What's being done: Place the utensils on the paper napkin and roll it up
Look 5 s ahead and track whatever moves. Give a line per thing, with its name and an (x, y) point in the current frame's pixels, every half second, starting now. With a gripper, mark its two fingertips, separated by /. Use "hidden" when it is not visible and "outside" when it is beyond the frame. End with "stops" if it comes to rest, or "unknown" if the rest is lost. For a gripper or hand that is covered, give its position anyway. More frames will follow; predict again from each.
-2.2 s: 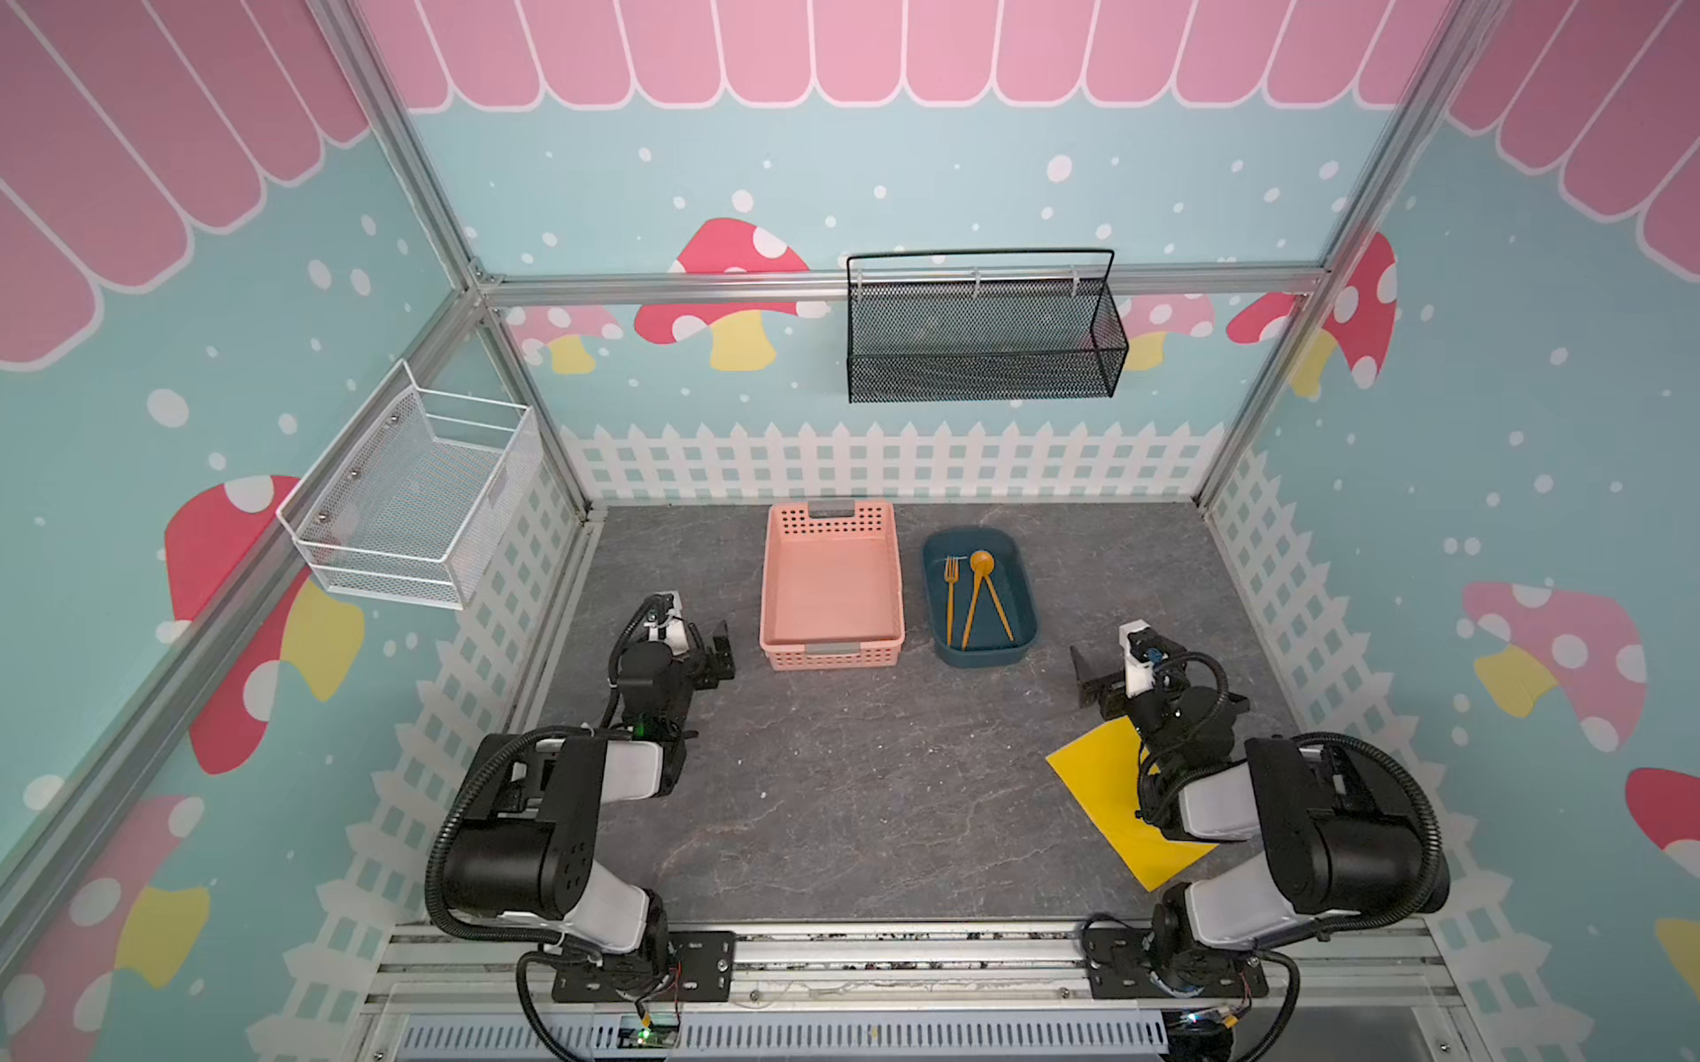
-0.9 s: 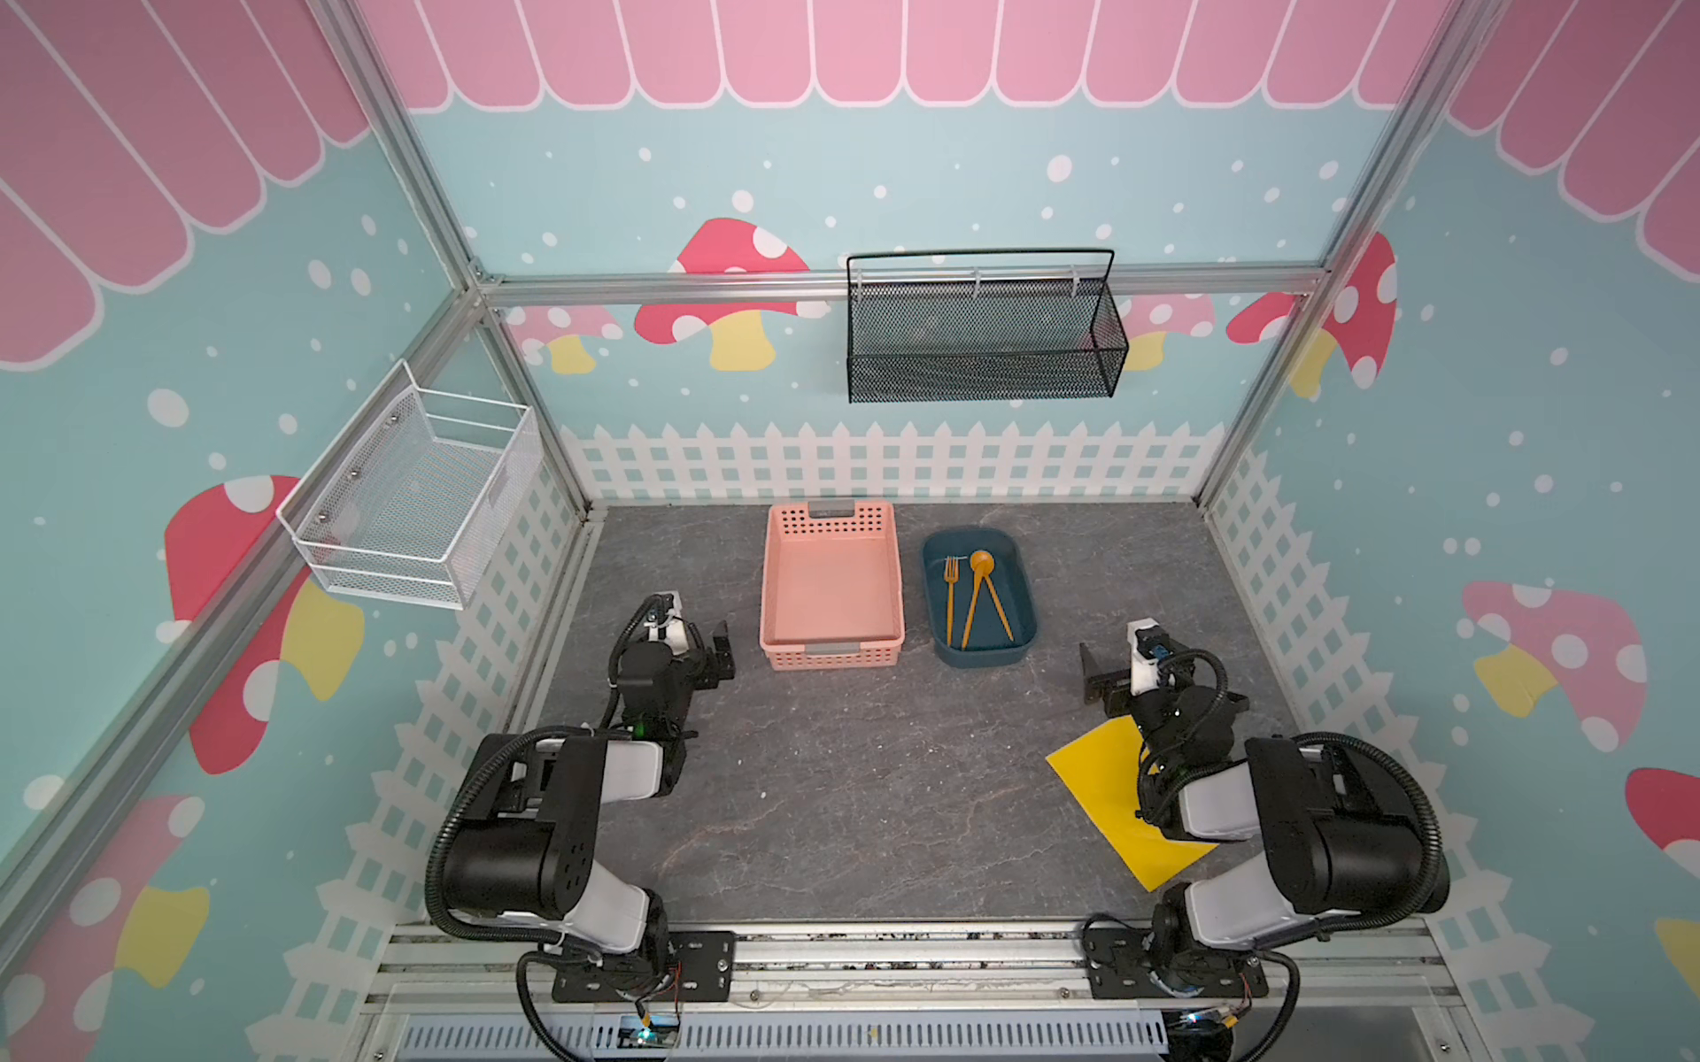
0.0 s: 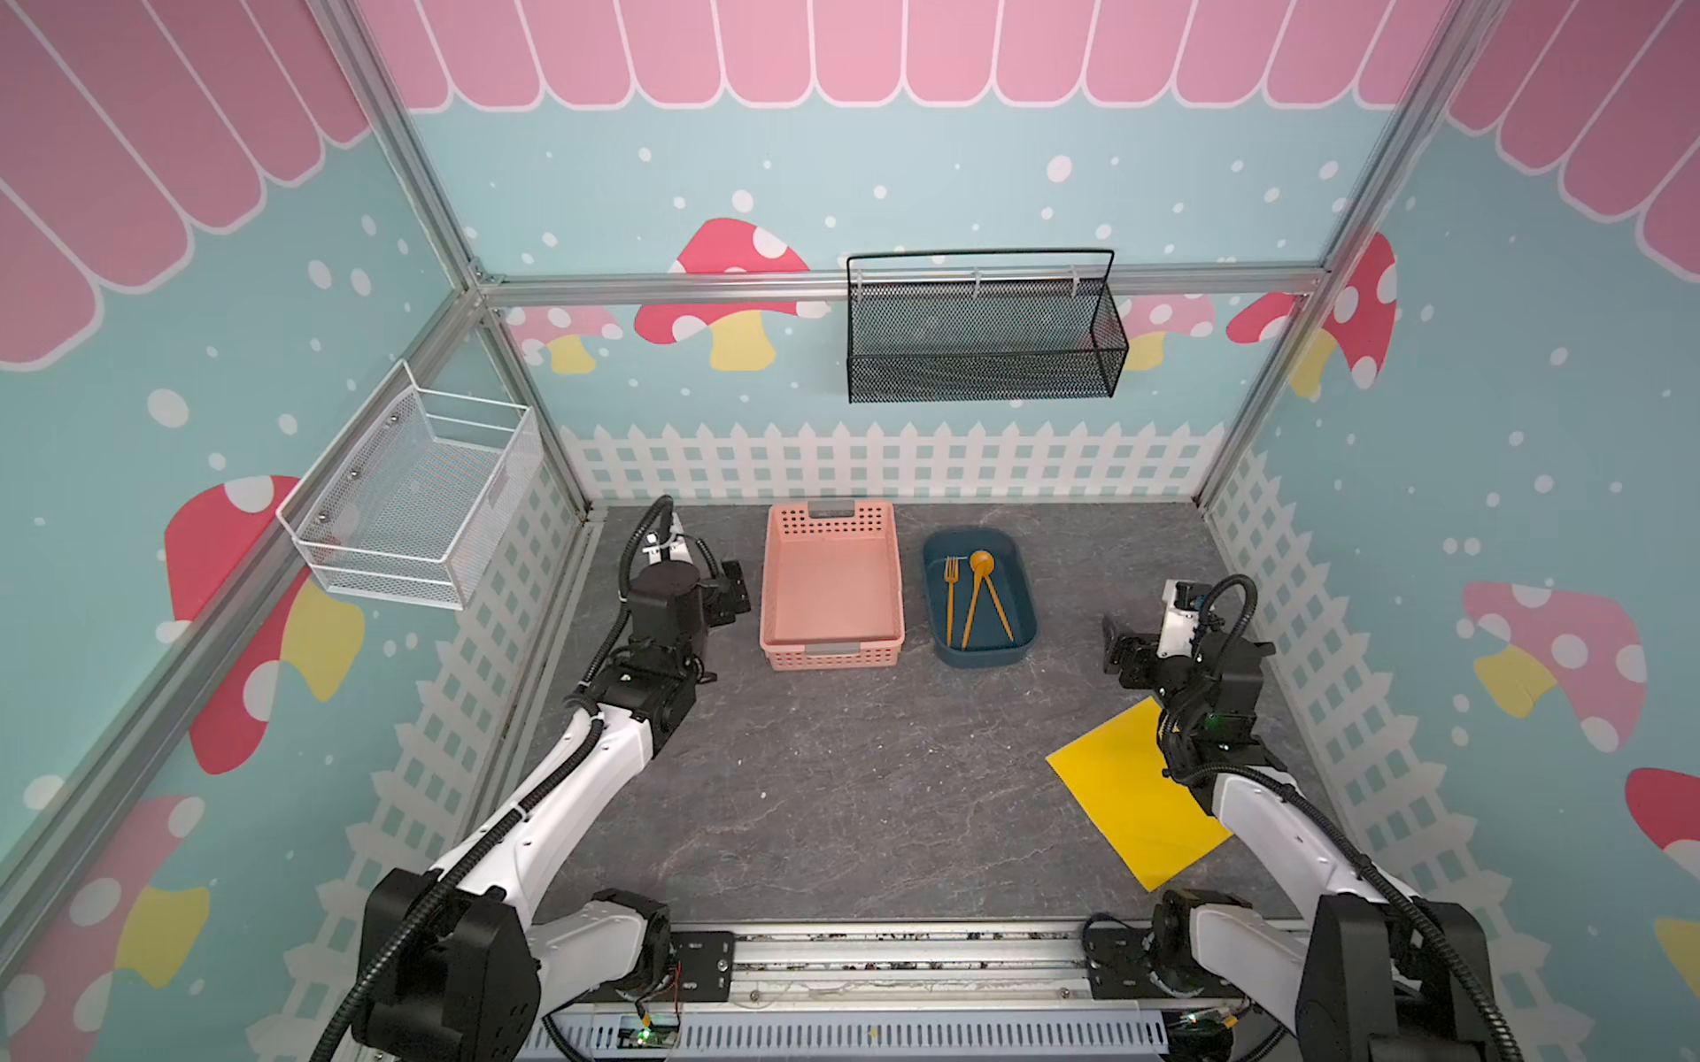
yellow paper napkin: (1150, 789) (1150, 789) (1148, 789) (1113, 793) (1050, 799) (966, 795) (927, 784) stops
robot's left gripper: (660, 569)/(729, 556) (677, 590)/(747, 588) (682, 605)/(751, 605) (682, 606)/(751, 606) (685, 608)/(753, 609) (692, 610)/(760, 612) stops
robot's right gripper: (1105, 619)/(1159, 622) (1067, 691)/(1101, 702) (1046, 741)/(1079, 756) (1014, 754)/(1046, 767) (956, 769)/(986, 784) (862, 761)/(894, 778) (823, 744)/(854, 762) (824, 757)/(856, 773) (861, 716)/(893, 727) (906, 751)/(940, 762) (903, 755)/(937, 764)

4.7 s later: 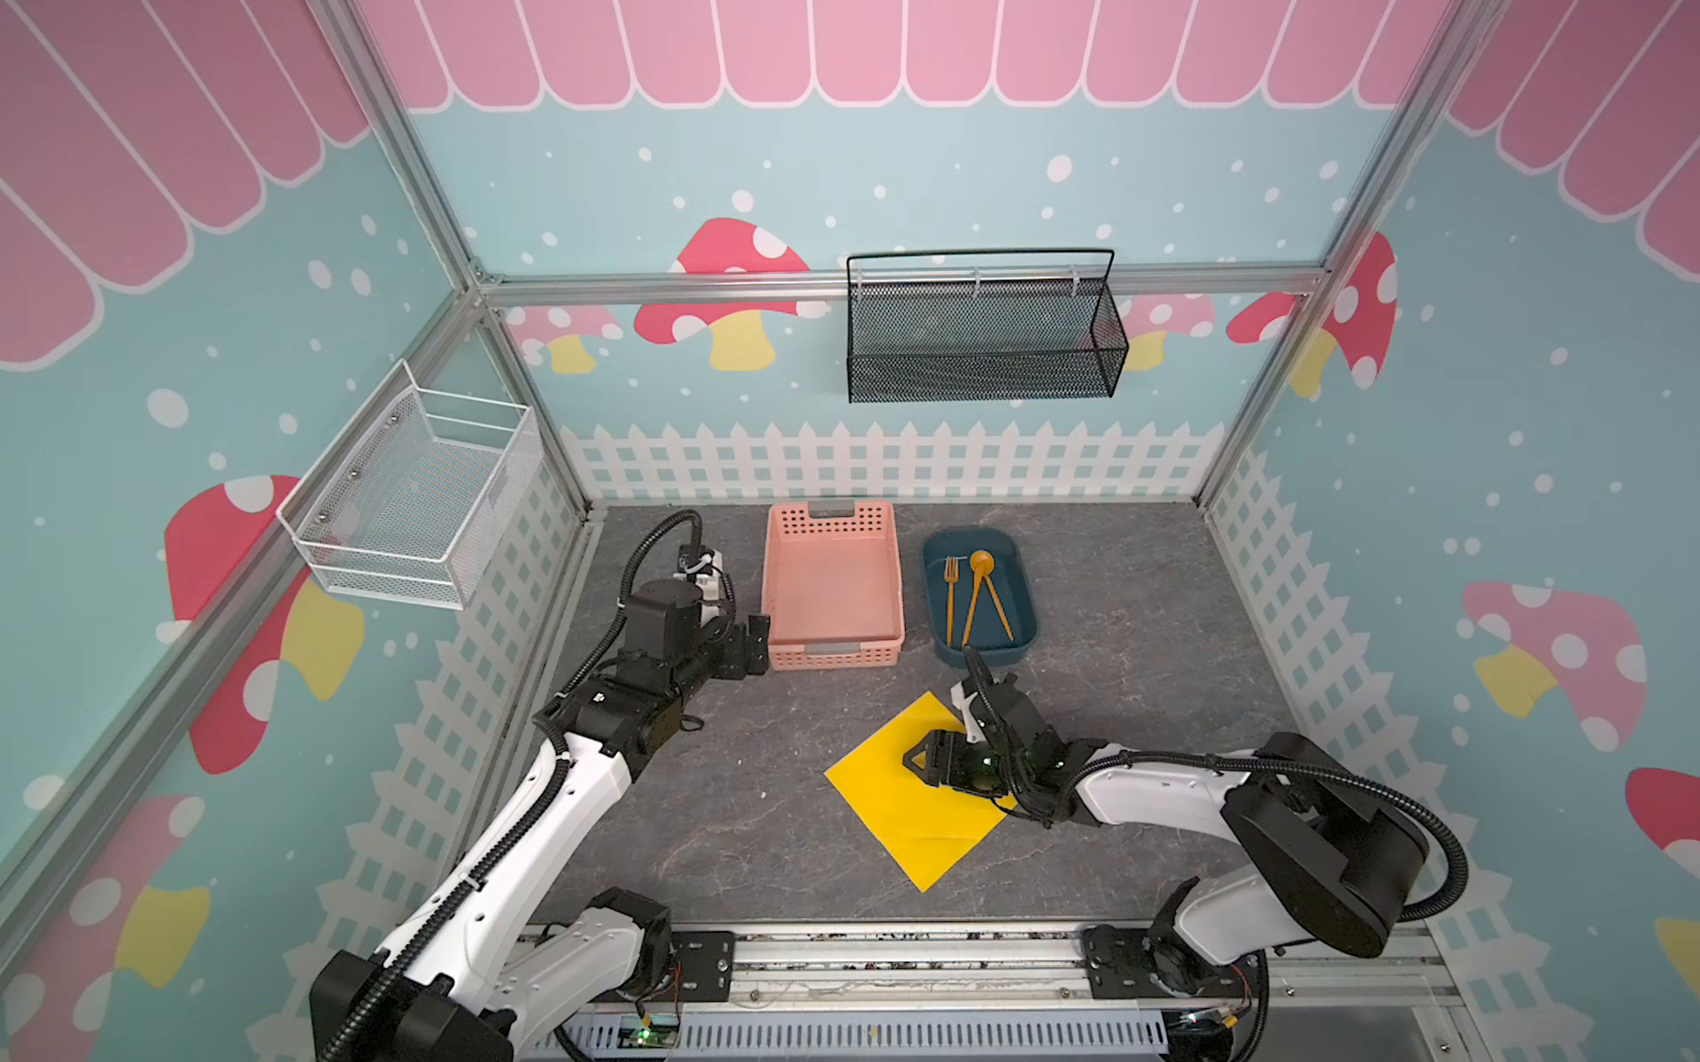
robot's right gripper: (905, 759)/(939, 769) (902, 751)/(935, 759) (900, 745)/(935, 751) (896, 710)/(932, 711) (933, 599)/(970, 600) (960, 575)/(988, 577) (961, 573)/(975, 574) (962, 575)/(973, 576) (984, 572)/(995, 573) stops

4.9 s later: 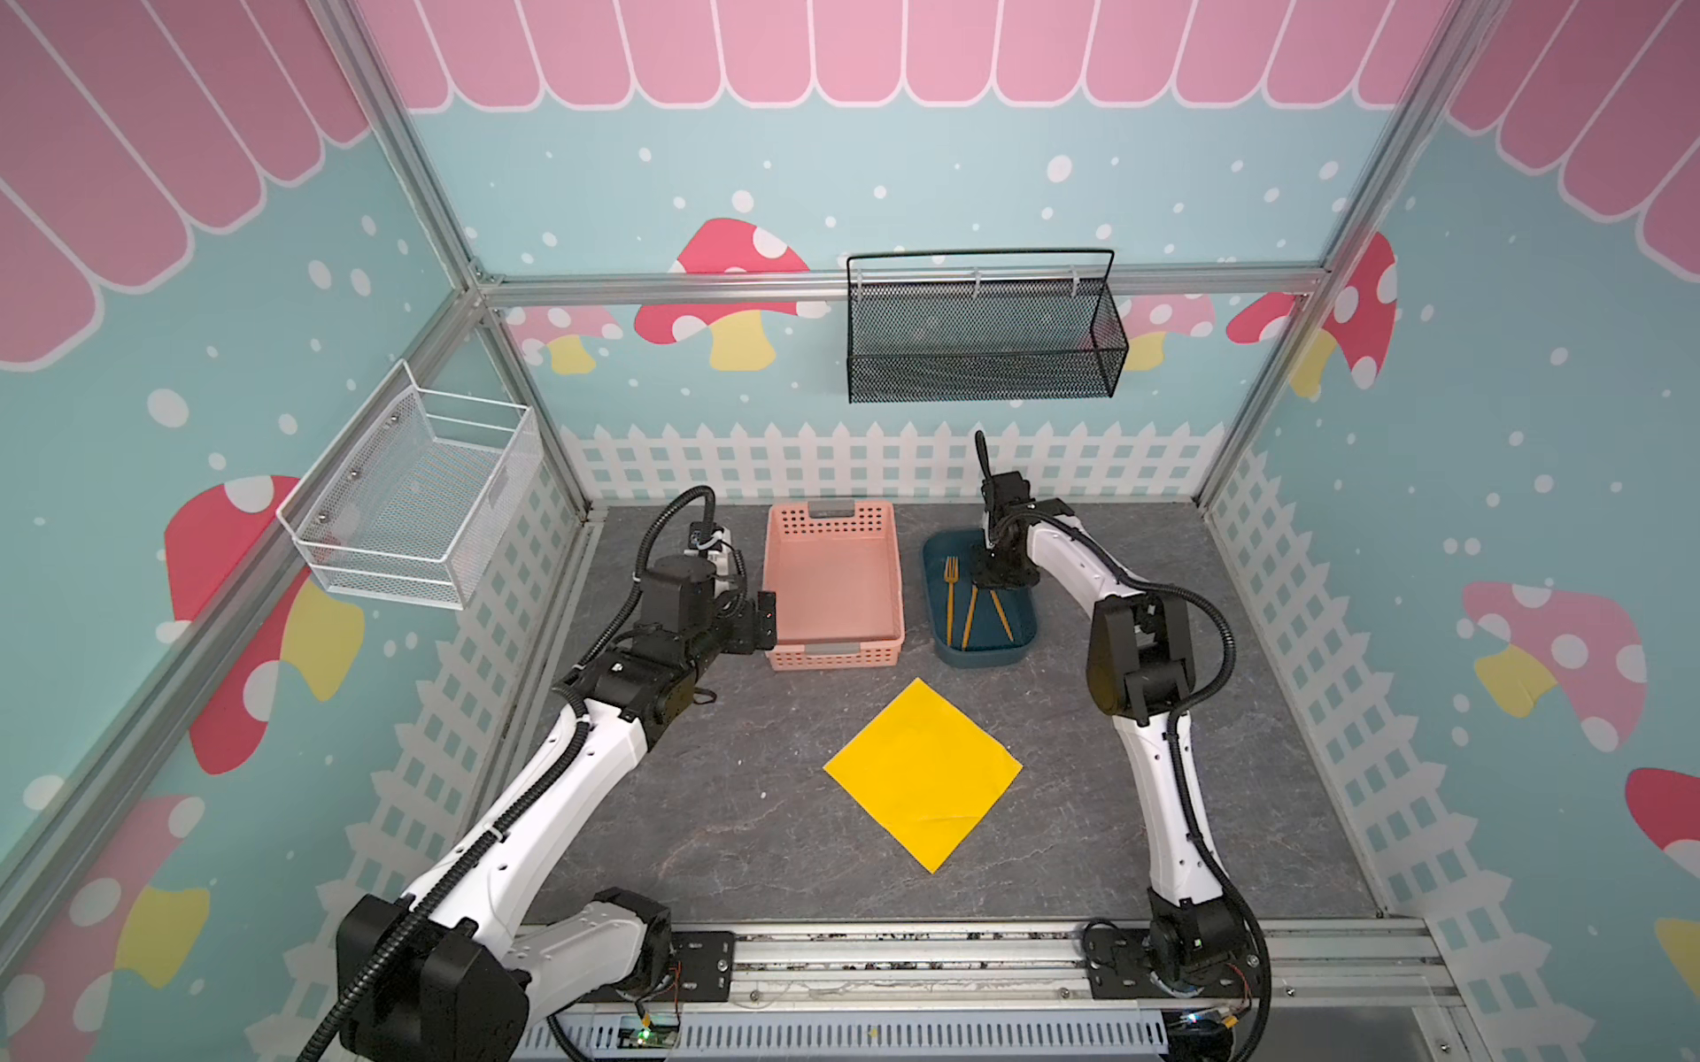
orange plastic spoon: (993, 592) (993, 592) (996, 584) (1000, 575) (1001, 571) (989, 576) (960, 620) (934, 686) (911, 754) stops
robot's right gripper: (984, 581)/(994, 581) (986, 583)/(993, 583) (989, 582)/(993, 582) (992, 566)/(996, 566) (997, 557)/(1000, 557) (988, 561)/(992, 562) (956, 585)/(960, 585) (926, 680)/(931, 680) (906, 731)/(910, 731) stops

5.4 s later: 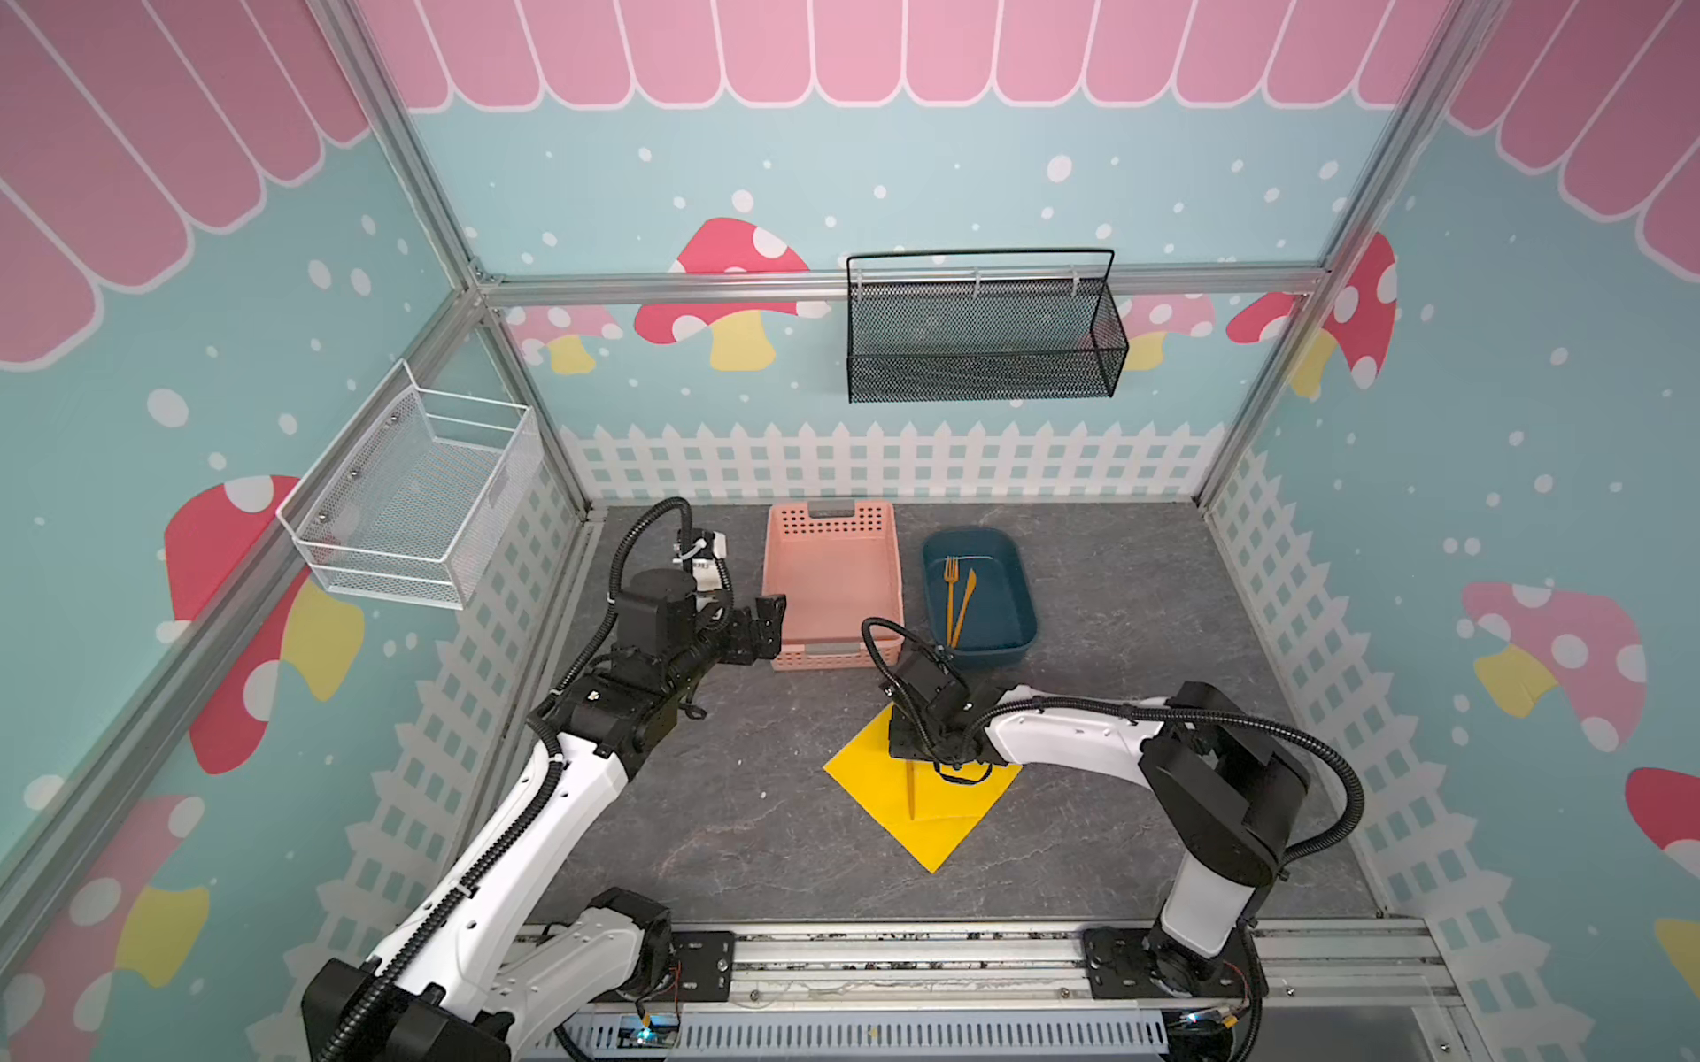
robot's left gripper: (714, 596)/(782, 599) (714, 596)/(782, 599) (714, 596)/(782, 599) (714, 596)/(782, 599) (714, 596)/(782, 599) (714, 596)/(782, 599) (714, 598)/(782, 601) (700, 596)/(770, 598) (692, 596)/(763, 598) (682, 595)/(753, 594) (674, 594)/(745, 592)
robot's right gripper: (905, 736)/(909, 736) (906, 740)/(910, 741) (905, 739)/(909, 740) (901, 737)/(905, 737) (898, 735)/(906, 736) (895, 730)/(912, 732) (887, 677)/(905, 679) (949, 589)/(967, 593) (947, 560)/(964, 561) (944, 563)/(958, 565) (943, 572)/(955, 574)

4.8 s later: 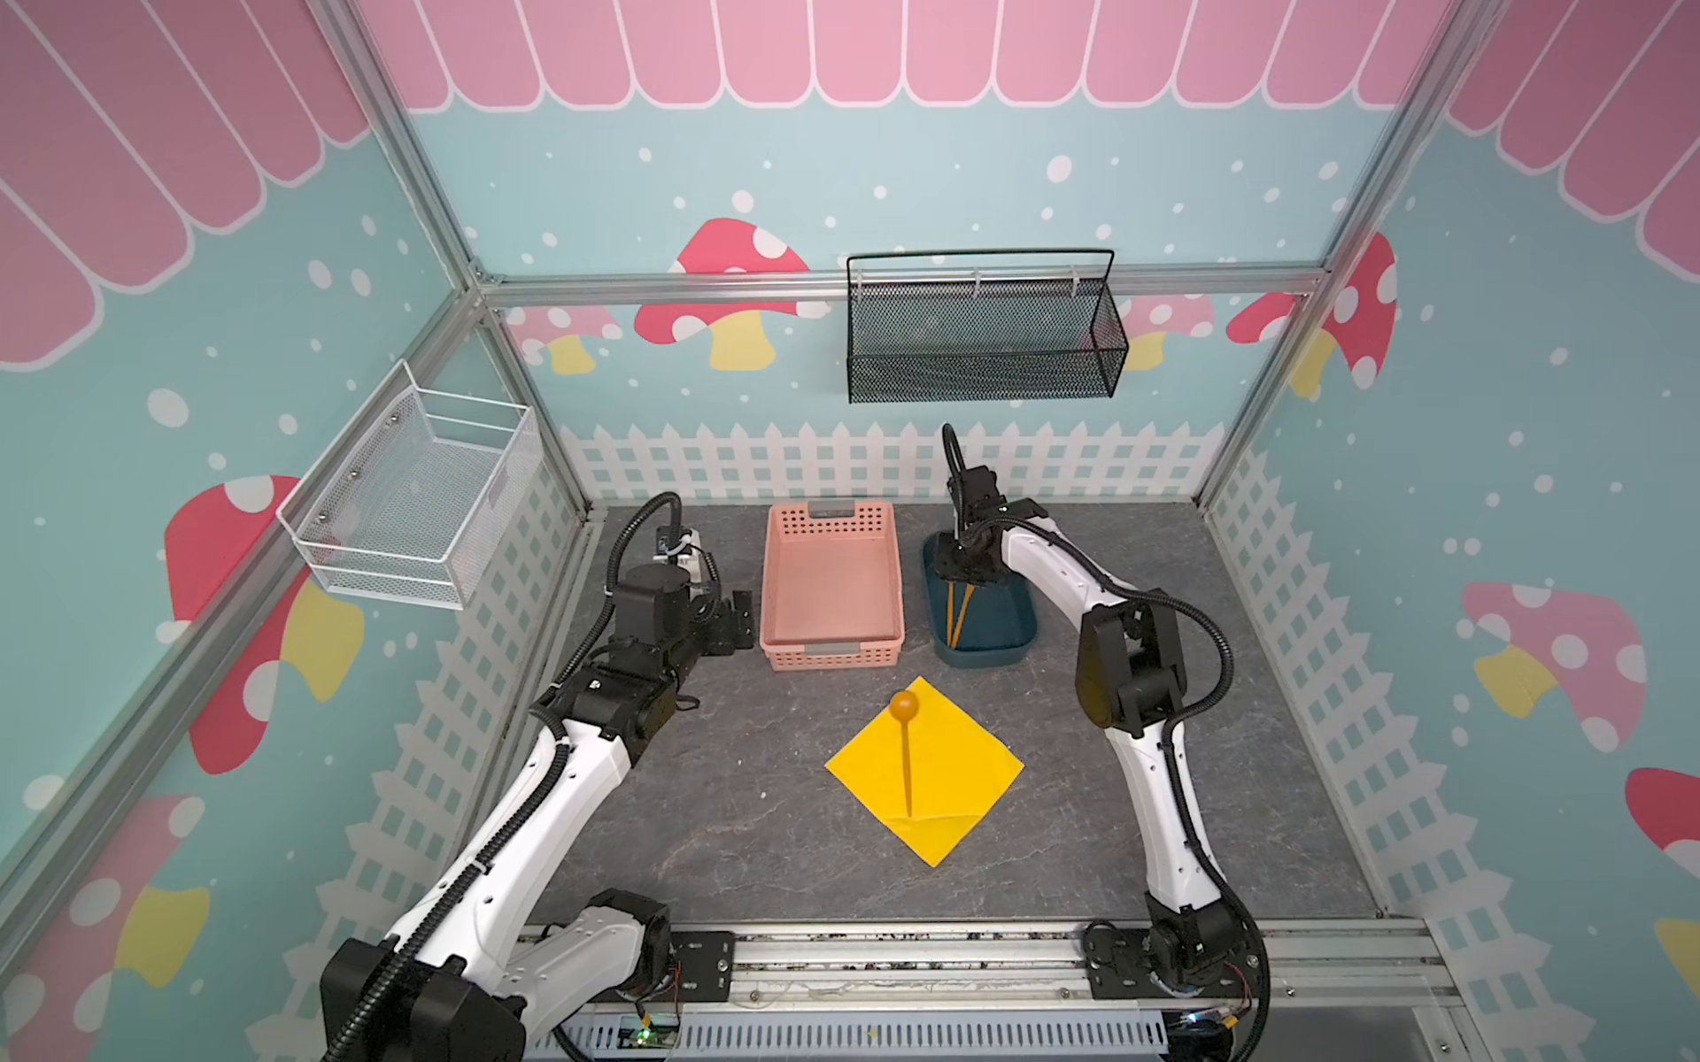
orange plastic fork: (951, 600) (951, 600) (951, 600) (954, 600) (957, 601) (959, 604) (962, 608) (962, 630) (955, 690) (951, 722) (947, 736)
robot's right gripper: (944, 569)/(956, 571) (943, 583)/(954, 585) (946, 588)/(956, 589) (950, 591)/(957, 591) (954, 591)/(958, 591) (960, 562)/(964, 562) (957, 564)/(962, 564) (955, 610)/(960, 610) (944, 661)/(948, 661) (944, 714)/(949, 714) (939, 714)/(943, 714)

